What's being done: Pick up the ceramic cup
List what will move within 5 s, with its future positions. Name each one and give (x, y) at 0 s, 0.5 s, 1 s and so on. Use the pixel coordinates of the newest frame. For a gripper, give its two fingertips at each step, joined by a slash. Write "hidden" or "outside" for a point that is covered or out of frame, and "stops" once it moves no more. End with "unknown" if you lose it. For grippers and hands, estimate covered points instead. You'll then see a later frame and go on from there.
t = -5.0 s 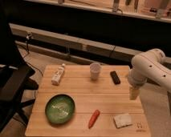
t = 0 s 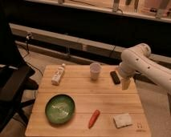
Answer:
robot's right gripper: (123, 89)/(116, 72) (122, 88)/(114, 71) (120, 86)/(112, 70) (119, 85)/(110, 69) (118, 84)/(108, 69) (116, 83)/(107, 69) (115, 82)/(105, 68) (114, 82)/(104, 68) (113, 81)/(103, 68) (113, 81)/(102, 68) (112, 81)/(101, 68)

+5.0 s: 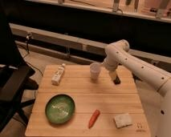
robot's right gripper: (112, 81)/(101, 68) (111, 80)/(100, 68) (111, 80)/(99, 68) (110, 80)/(98, 68) (109, 79)/(97, 68) (109, 79)/(96, 69) (108, 79)/(96, 69) (107, 79)/(95, 69) (107, 79)/(95, 69) (104, 79)/(96, 72) (100, 76)/(98, 75)

